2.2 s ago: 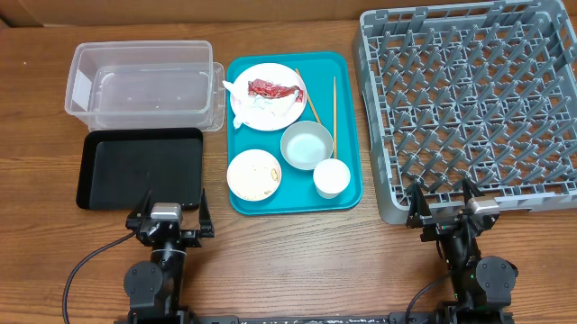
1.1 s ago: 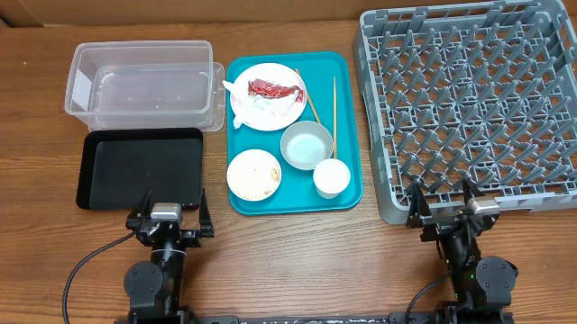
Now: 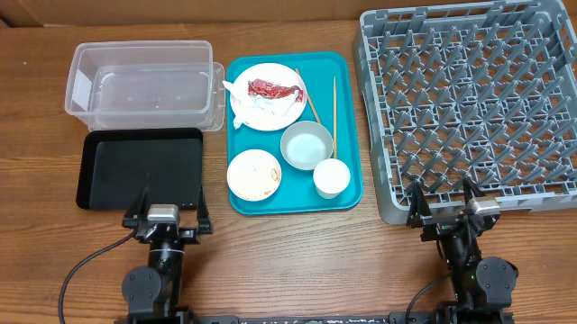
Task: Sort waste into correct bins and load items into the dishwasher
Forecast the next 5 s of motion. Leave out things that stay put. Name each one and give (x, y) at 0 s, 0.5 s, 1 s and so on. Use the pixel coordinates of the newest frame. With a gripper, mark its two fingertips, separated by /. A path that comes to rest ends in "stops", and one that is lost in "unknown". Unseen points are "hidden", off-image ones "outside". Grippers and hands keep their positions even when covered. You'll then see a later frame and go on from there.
red wrapper: (274, 90) (274, 90) (274, 90) (274, 90) (274, 90) (274, 90) (274, 90) hidden hidden hidden (281, 73)
robot's left gripper: (149, 186)/(200, 186) (143, 180)/(196, 180) (147, 124)/(204, 137) (201, 63)/(249, 81) (229, 47)/(273, 64) (261, 19)/(301, 49) (267, 65)/(301, 88) (258, 82)/(290, 103) (258, 95)/(289, 115) (273, 107)/(274, 108) (273, 83)/(273, 83)
robot's right gripper: (415, 182)/(463, 176) (411, 183)/(459, 171) (426, 168)/(480, 156) (427, 129)/(480, 124) (411, 120)/(457, 119) (408, 124)/(453, 123) (408, 127)/(453, 127) (406, 129)/(451, 130) stops

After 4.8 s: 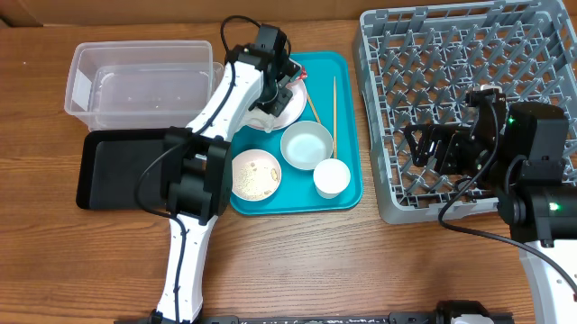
crumpled white napkin: (259, 111) (264, 103) (256, 88) (197, 62) (160, 91) stops
red wrapper: (283, 79) (278, 63) (272, 53) (267, 61) (267, 61) (267, 61) (267, 61) (268, 61) (269, 64) (265, 71) (261, 78)
robot's left gripper: (273, 104)/(273, 104) (272, 74)/(272, 74) (268, 53)/(268, 53) (171, 32)/(171, 32) (144, 61)/(180, 59) (198, 11)/(238, 27) (241, 35)/(273, 58) (246, 42)/(275, 65) (255, 53)/(273, 68) (257, 61)/(271, 72) (262, 81)/(264, 83)
robot's right gripper: (405, 129)/(449, 130) (405, 129)/(449, 130) (405, 129)/(449, 131) (405, 129)/(449, 131) (405, 130)/(449, 131) (405, 133)/(448, 134) (404, 135)/(448, 137) (402, 135)/(444, 138) stops

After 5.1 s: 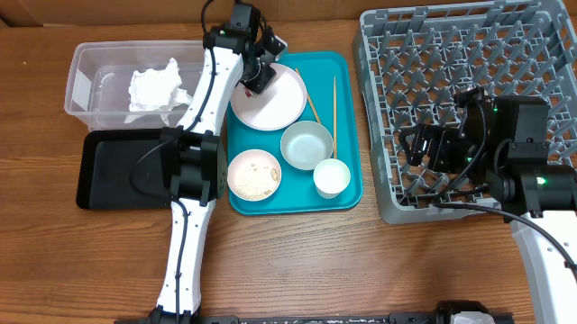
red wrapper: (260, 79) (241, 68) (184, 82) hidden hidden (174, 98) stops
robot's left gripper: (263, 82)/(263, 83) (243, 62)/(243, 62) (161, 78)/(180, 75) (155, 70)/(196, 64) (199, 105)/(249, 106) (256, 157)/(292, 159) (272, 173)/(281, 174) (279, 173)/(288, 173) (276, 178)/(282, 179) (276, 183)/(278, 183) (272, 185)/(272, 185)
robot's right gripper: (399, 135)/(442, 139) (400, 131)/(442, 135) (400, 130)/(442, 134) (400, 130)/(442, 134) (417, 133)/(462, 134) (414, 137)/(459, 140) (412, 140)/(456, 144) (412, 140)/(455, 144) (411, 145)/(454, 150) (411, 145)/(454, 149) (411, 138)/(455, 142)

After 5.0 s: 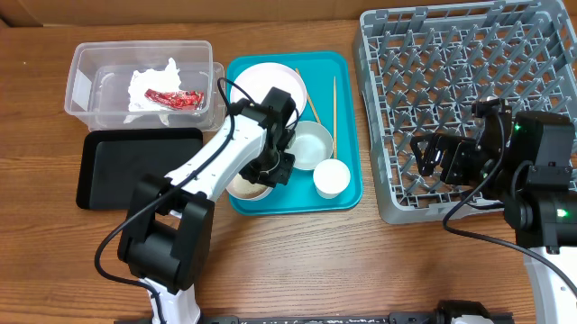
small pink bowl: (250, 176) (218, 153) (177, 155) (158, 151) (140, 135) (149, 130) (181, 139) (214, 149) (239, 156) (249, 159) (252, 159)
white rice: (250, 178) (216, 158) (172, 161) (151, 168) (138, 175) stops
robot's left gripper: (273, 184)/(273, 185) (250, 150)/(250, 150) (185, 145)/(186, 145) (161, 140)/(161, 140) (135, 127)/(135, 127) (129, 118)/(129, 118) (131, 121)/(131, 121) (191, 120)/(191, 120) (267, 162)/(267, 162) (261, 166)/(268, 169) (270, 138)/(302, 150)

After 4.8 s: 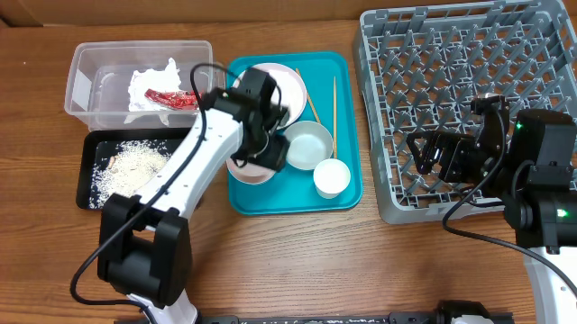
white cup: (332, 178) (332, 178) (322, 180) (330, 176) (317, 117) (324, 98) (324, 96) (321, 93) (354, 120) (388, 147) (415, 170)
robot's left gripper: (261, 155)/(286, 162) (292, 149)/(321, 170) (306, 165)/(311, 169) (316, 162)/(316, 162) (299, 109)/(299, 109) (308, 94)/(308, 94) (308, 93)/(308, 93) (308, 92)/(308, 92) (306, 92)/(306, 88) (268, 99)/(277, 98) (251, 114)/(268, 114)
robot's right gripper: (407, 137)/(450, 139) (407, 137)/(449, 139) (406, 136)/(449, 140) (404, 137)/(445, 140) (370, 113)/(392, 109) (332, 106)/(344, 90) (327, 105)/(337, 91) (325, 107)/(332, 96) (349, 98)/(358, 94) (407, 142)/(431, 153) (409, 167)/(437, 177)

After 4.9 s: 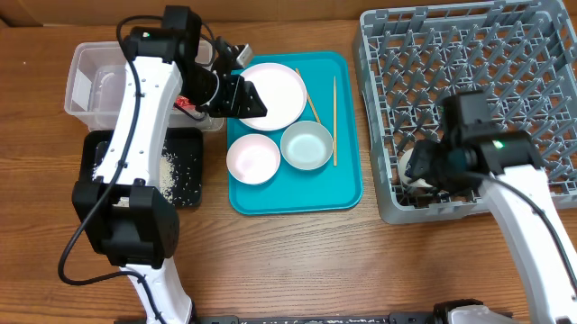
small pink bowl: (253, 159) (253, 159) (253, 159) (253, 159) (253, 159) (253, 159) (253, 170) stops
white cup: (415, 168) (414, 175) (412, 181) stops
grey bowl: (307, 145) (307, 145) (307, 145) (307, 145) (307, 145) (307, 145) (309, 152) (356, 45) hidden hidden (418, 31)
robot's left gripper: (250, 112)/(266, 112) (251, 115)/(269, 116) (248, 115)/(264, 116) (245, 117)/(265, 119) (165, 89)/(198, 83) (125, 96)/(176, 81) stops
robot's right gripper: (410, 165)/(438, 175) (402, 168)/(444, 183) (378, 108)/(417, 121) (355, 108)/(390, 119) (329, 140)/(351, 145) (321, 150)/(333, 152) (330, 156)/(331, 156) (398, 40)/(398, 40) outside (435, 22)/(436, 22) (427, 29)/(427, 29)

